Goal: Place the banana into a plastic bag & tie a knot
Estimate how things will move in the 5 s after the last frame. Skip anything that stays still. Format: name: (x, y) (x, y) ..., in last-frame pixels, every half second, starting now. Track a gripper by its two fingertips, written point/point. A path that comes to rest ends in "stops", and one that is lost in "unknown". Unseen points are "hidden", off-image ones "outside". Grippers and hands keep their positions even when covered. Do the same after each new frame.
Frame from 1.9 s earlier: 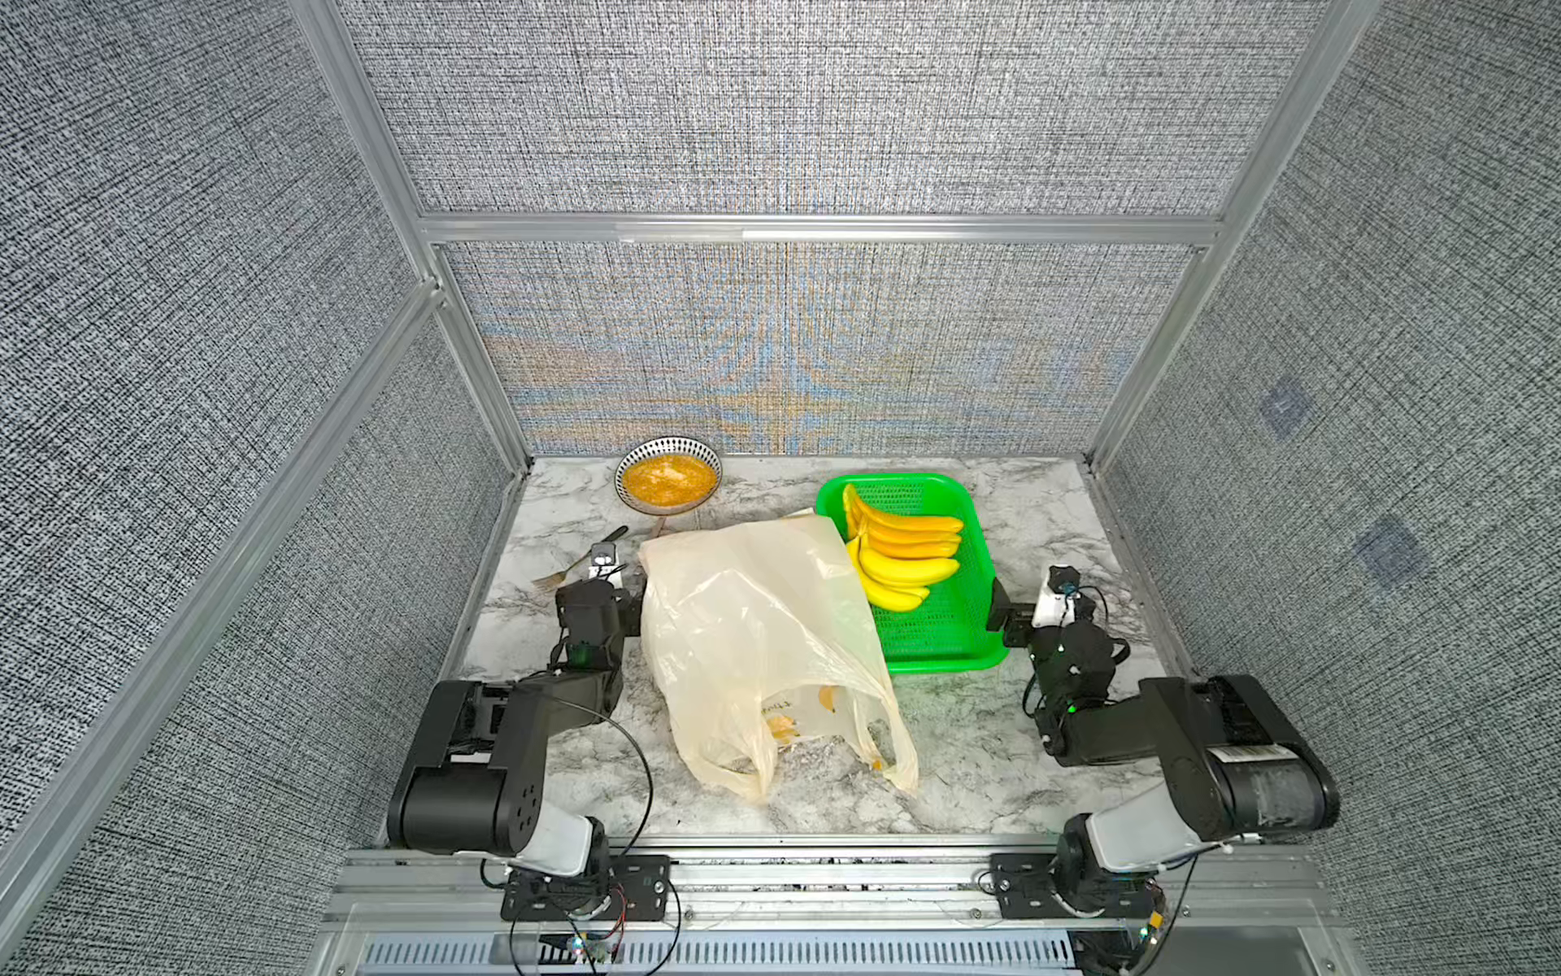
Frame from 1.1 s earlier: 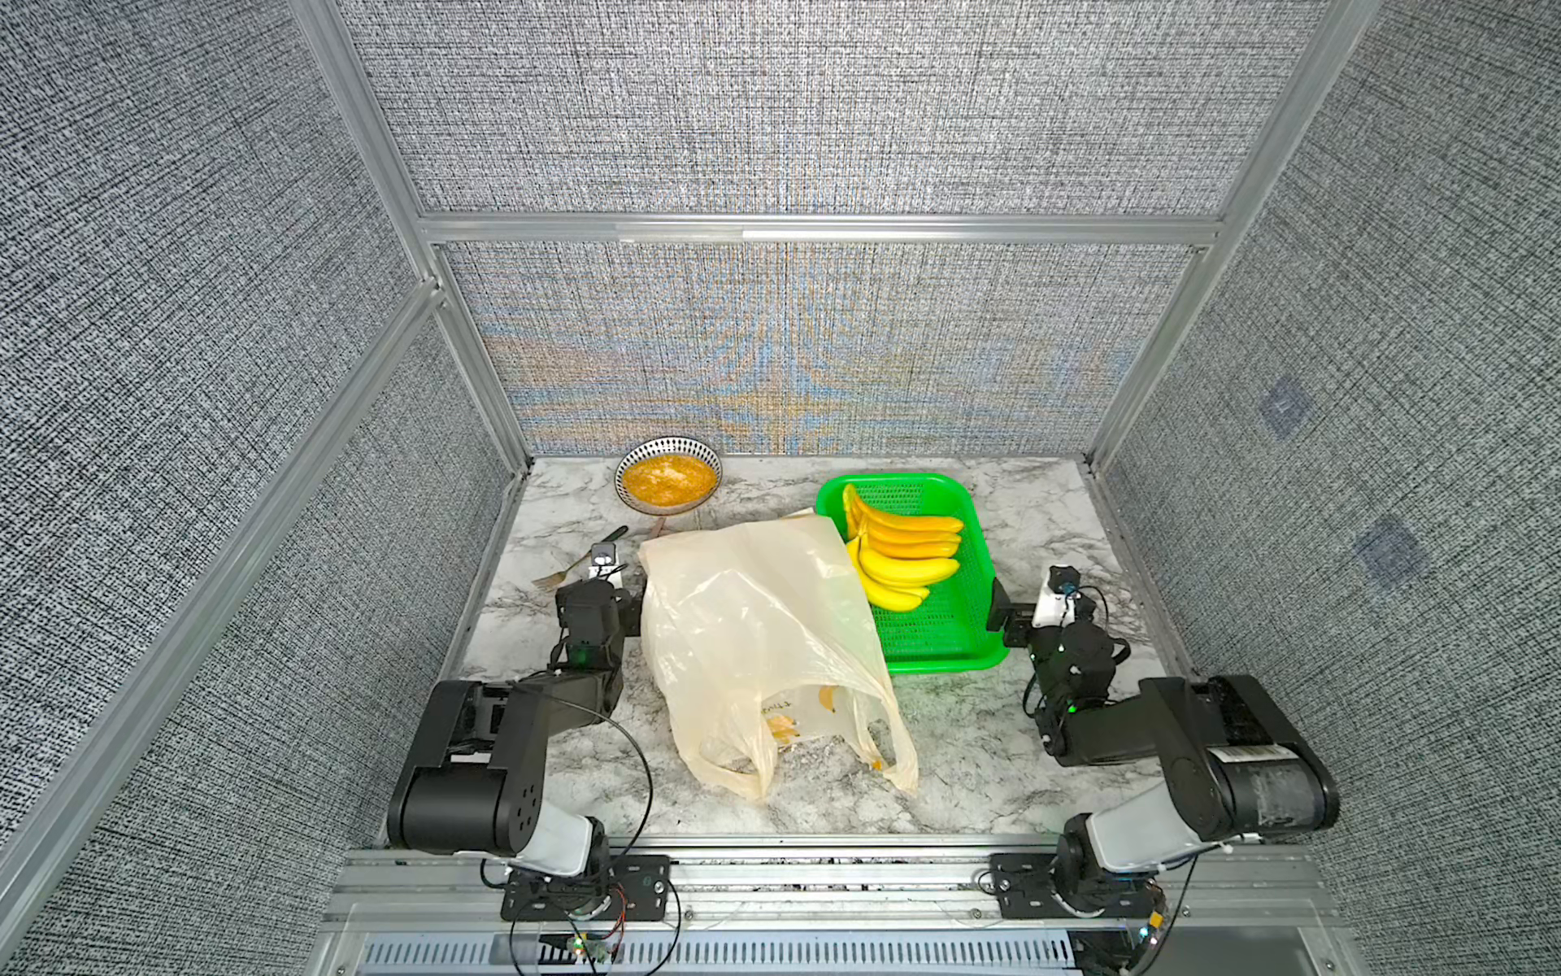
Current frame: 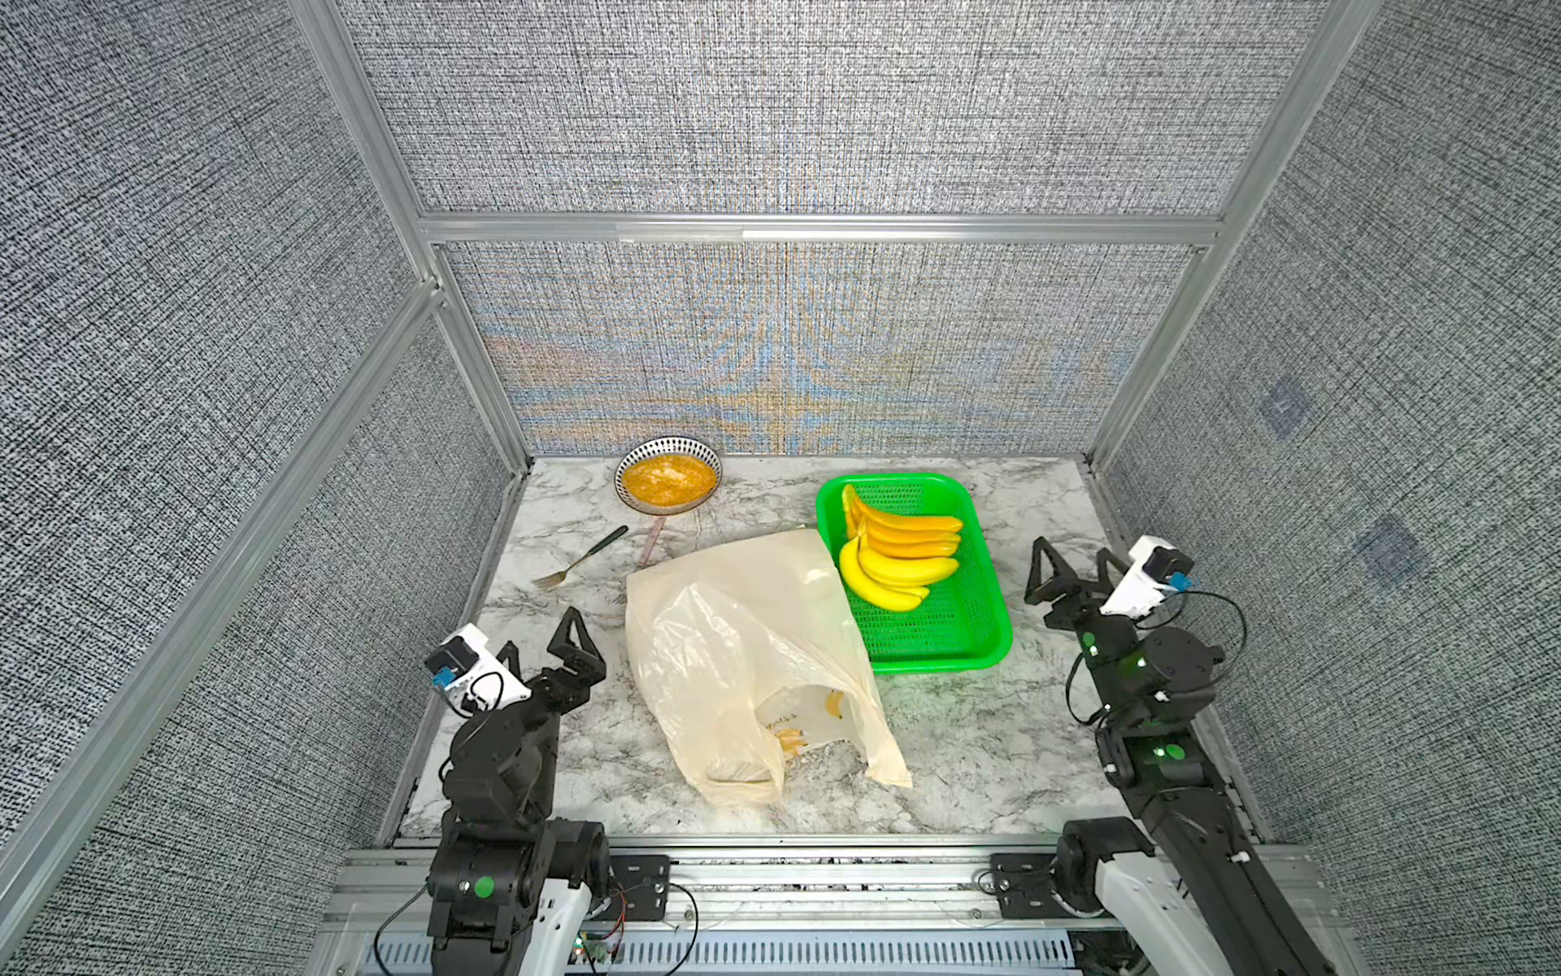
cream plastic bag: (756, 654) (756, 654) (756, 654) (756, 654) (756, 654) (742, 643) (709, 631) (665, 600) (669, 575) (701, 577) (732, 580)
robot's left gripper: (515, 644)/(575, 610) (591, 669)/(643, 638) (666, 710)/(730, 704) (753, 741)/(817, 756) (761, 780)/(814, 790) (755, 754)/(758, 754) (656, 657)/(658, 657) (658, 539)/(660, 540) (733, 490)/(735, 490) (767, 520)/(769, 521) (721, 493)/(723, 494)
robot's right gripper: (1037, 540)/(1095, 551) (962, 566)/(1003, 570) (949, 564)/(991, 568) (949, 563)/(990, 568) (947, 564)/(988, 570) (945, 565)/(986, 571) (905, 562)/(946, 558) (873, 517)/(905, 515) (851, 528)/(885, 525) (851, 530)/(879, 528) (856, 526)/(862, 525)

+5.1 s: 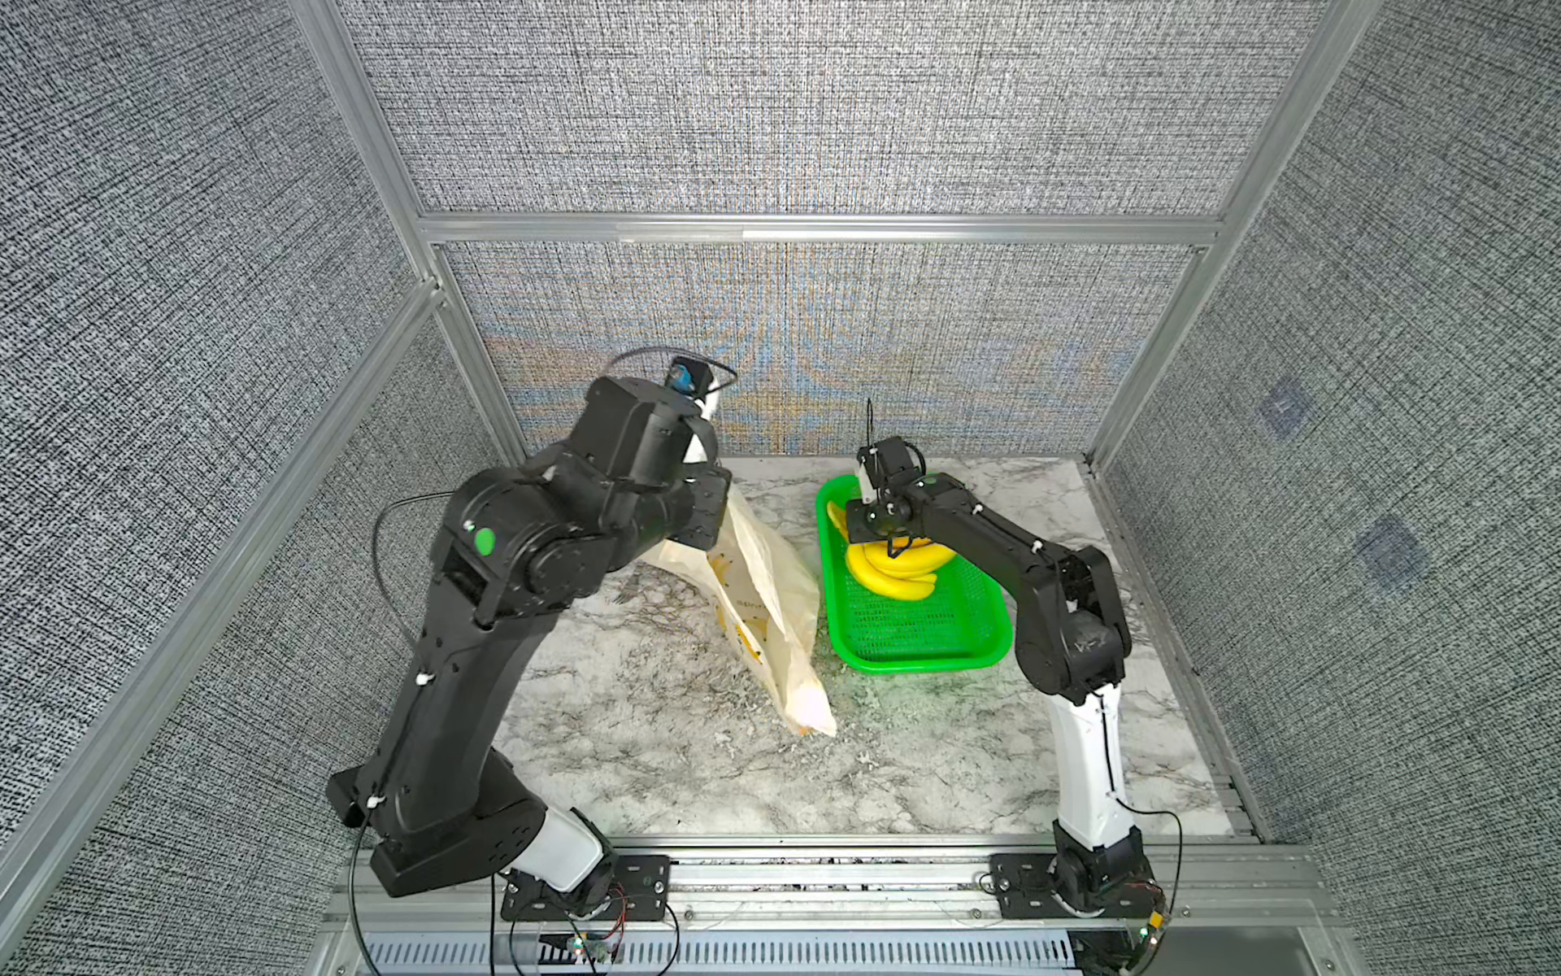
cream plastic bag: (737, 581) (702, 576) (691, 562) (713, 579) (718, 601) (721, 593) (721, 584) (722, 585) (712, 594) stops
yellow banana bunch: (895, 564) (911, 549) (900, 538) (856, 527) (784, 551) (714, 586) (709, 586) (734, 577) (743, 581) (736, 593) (729, 605)
robot's left gripper: (702, 478)/(704, 478) (740, 449)/(742, 450) (748, 438)/(750, 438) (661, 426)/(663, 426) (702, 472)/(704, 473) (688, 468)/(690, 468) (660, 471)/(662, 472) (672, 489)/(674, 490) (672, 497)/(674, 497) (680, 546)/(682, 547) (677, 572)/(679, 572)
robot's right gripper: (858, 524)/(860, 524) (875, 492)/(880, 492) (890, 496)/(892, 495) (861, 469)/(859, 468) (792, 485)/(786, 484) (714, 519)/(708, 519) (729, 520)/(724, 521) (745, 502)/(740, 503) (748, 511)/(744, 513) (749, 517)/(744, 520) (732, 534)/(728, 537)

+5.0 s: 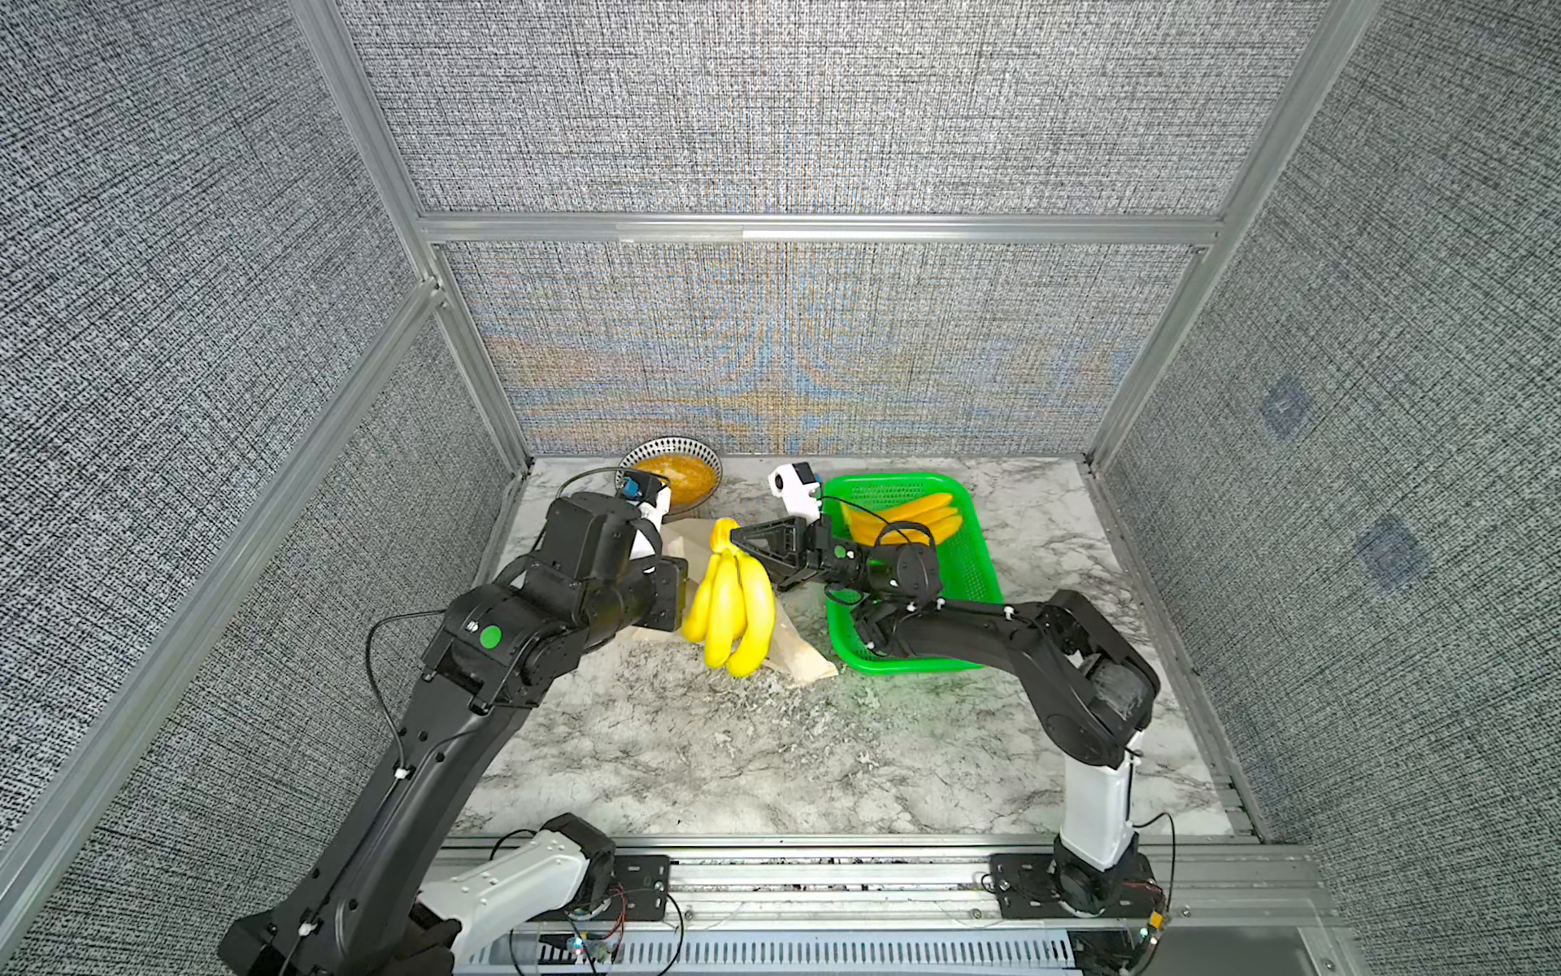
orange-yellow banana bunch: (902, 525) (902, 525) (902, 525) (902, 525) (902, 525) (902, 525) (898, 527) (898, 527) (908, 519) (922, 510) (868, 495)
robot's left gripper: (677, 572)/(679, 572) (670, 581)/(672, 582) (687, 577)/(689, 577) (721, 517)/(723, 517) (715, 524)/(717, 525) (716, 556)/(717, 556) (709, 564)/(711, 565) (706, 565)/(708, 565) (708, 564)/(709, 564) (708, 556)/(710, 556) (703, 548)/(705, 548)
robot's right gripper: (732, 534)/(728, 537) (720, 521)/(717, 524) (727, 524)/(726, 526) (711, 540)/(714, 537) (703, 528)/(728, 510) (812, 515)/(848, 502) (843, 502)/(885, 497) (831, 513)/(869, 501) (853, 514)/(874, 506) (874, 480)/(880, 478) (866, 474)/(870, 472)

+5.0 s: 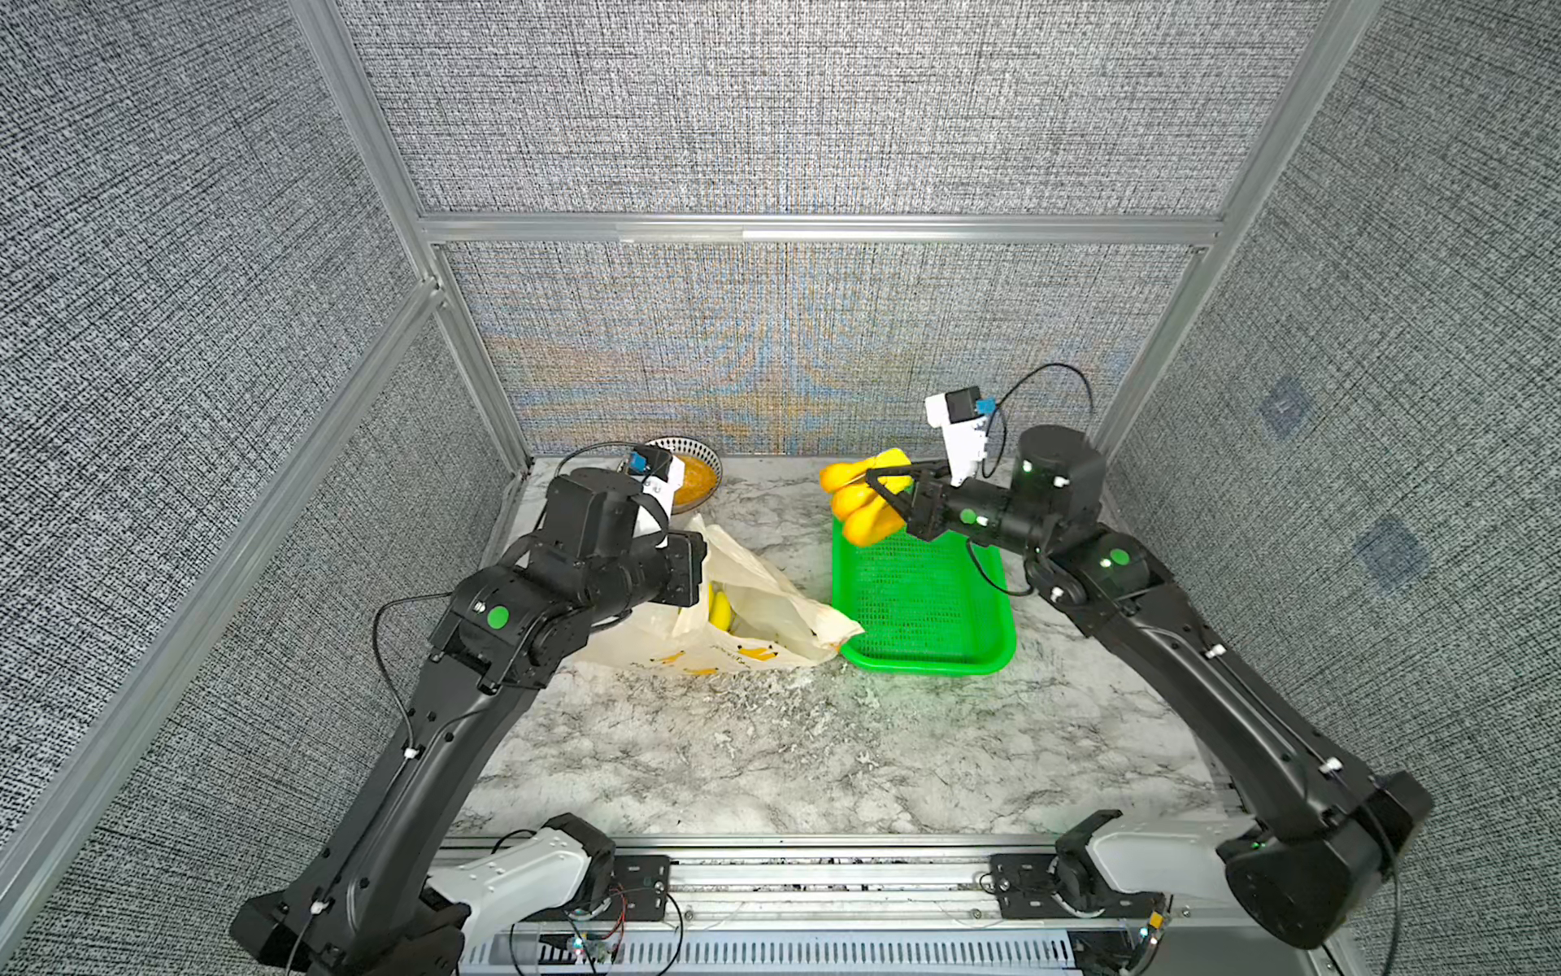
cream plastic bag: (707, 610) (707, 610) (702, 610) (696, 609) (691, 608) (698, 610) (702, 608) (698, 615) (697, 610) (694, 587) (689, 584)
yellow banana bunch: (715, 610) (715, 610) hidden hidden hidden hidden (707, 593) (705, 595) (706, 592) (709, 580) (708, 579)
orange-yellow banana bunch: (868, 495) (805, 566) (768, 588) (754, 578) (743, 571) (763, 601) (760, 609) (754, 625) (754, 621) (754, 608) (754, 608)
green plastic basket: (922, 573) (922, 573) (922, 573) (922, 573) (922, 573) (922, 573) (922, 573) (941, 574) (1019, 576) stops
robot's left gripper: (703, 548)/(705, 548) (702, 548)/(703, 548) (695, 556)/(696, 556) (703, 565)/(705, 565) (712, 528)/(714, 529) (706, 535)/(708, 535) (690, 535)/(691, 536) (684, 540)/(685, 541) (682, 534)/(683, 534) (670, 476)/(671, 476) (667, 475)/(668, 475)
robot's right gripper: (866, 474)/(870, 472) (849, 529)/(846, 527) (804, 546)/(801, 547) (778, 525)/(778, 527) (720, 547)/(724, 545) (712, 537)/(746, 520) (847, 497)/(888, 493) (818, 545)/(864, 537) (899, 540)/(949, 538) (884, 603)/(907, 565) (856, 623)/(864, 589)

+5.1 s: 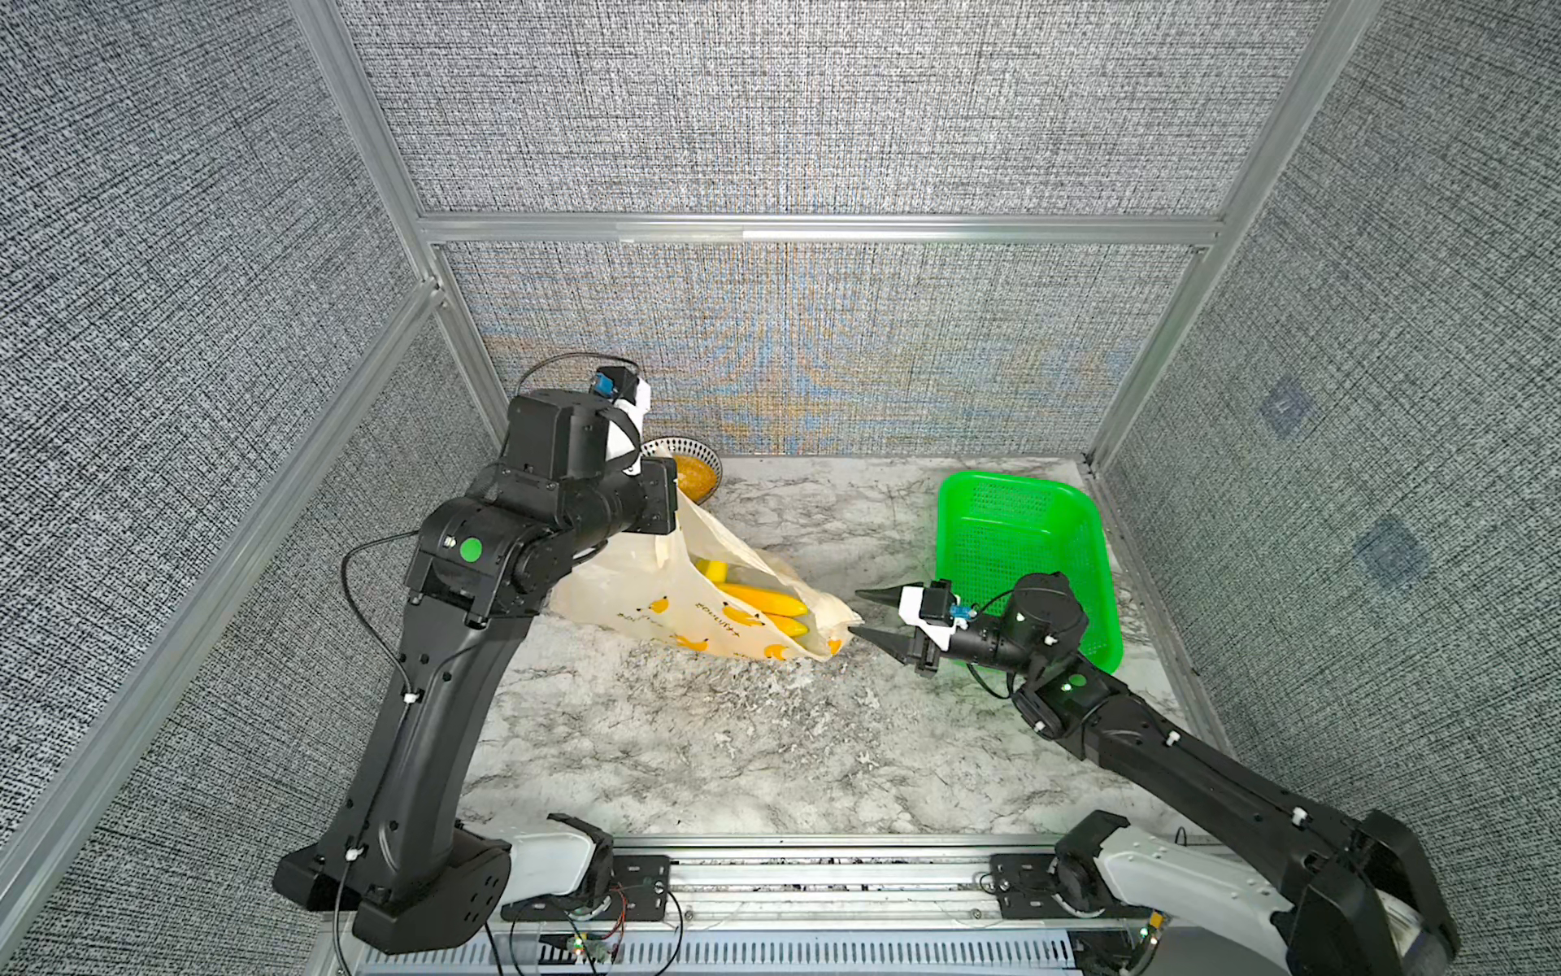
cream plastic bag: (688, 583) (688, 586) (688, 573) (759, 589) (791, 612) (792, 610) (794, 605) (801, 599) stops
robot's left gripper: (668, 476)/(670, 476) (672, 477)/(674, 477) (671, 472)/(673, 472) (658, 453)/(660, 453) (612, 497)/(689, 501) (639, 533)/(706, 575) (643, 462)/(715, 502) (667, 485)/(721, 528) (694, 476)/(727, 505) (719, 476)/(741, 497) (724, 491)/(726, 493)
robot's right gripper: (849, 626)/(856, 594) (833, 641)/(839, 608) (828, 591)/(829, 588) (870, 468)/(871, 467) (909, 464)/(910, 463) (910, 446)/(911, 445) stops

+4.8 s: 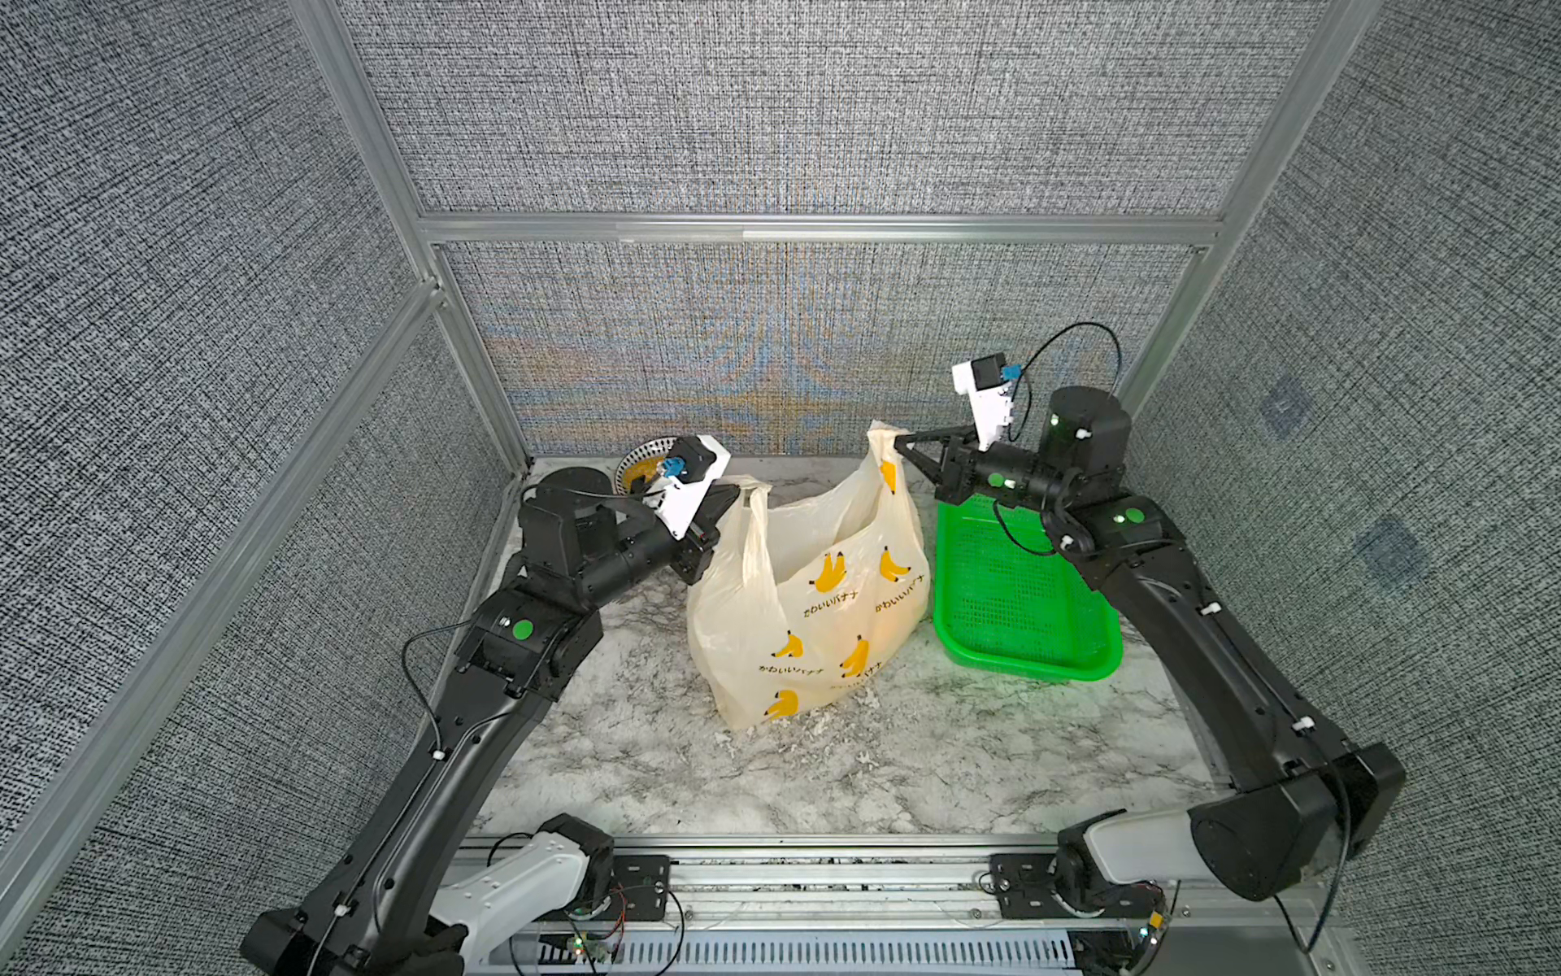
cream plastic bag: (805, 598) (812, 583) (828, 575) (832, 573) (832, 575) (832, 576) (816, 537) (810, 529) (800, 557) (796, 579) (788, 585)
robot's left gripper: (733, 487)/(738, 491) (719, 499)/(720, 500) (714, 545)/(733, 560) (697, 503)/(758, 553) (736, 448)/(796, 508) (791, 472)/(799, 480) (690, 381)/(692, 382) (678, 467)/(679, 468) (690, 446)/(692, 446) (692, 449)/(694, 449) (703, 445)/(704, 445)
robot's right gripper: (896, 441)/(896, 440) (924, 415)/(925, 414) (924, 416)/(925, 416) (919, 420)/(920, 420) (915, 423)/(916, 423) (914, 428)/(915, 428) (949, 394)/(950, 393) (936, 447)/(937, 446) (916, 451)/(919, 449) (915, 488)/(942, 443) (888, 586)/(905, 516)

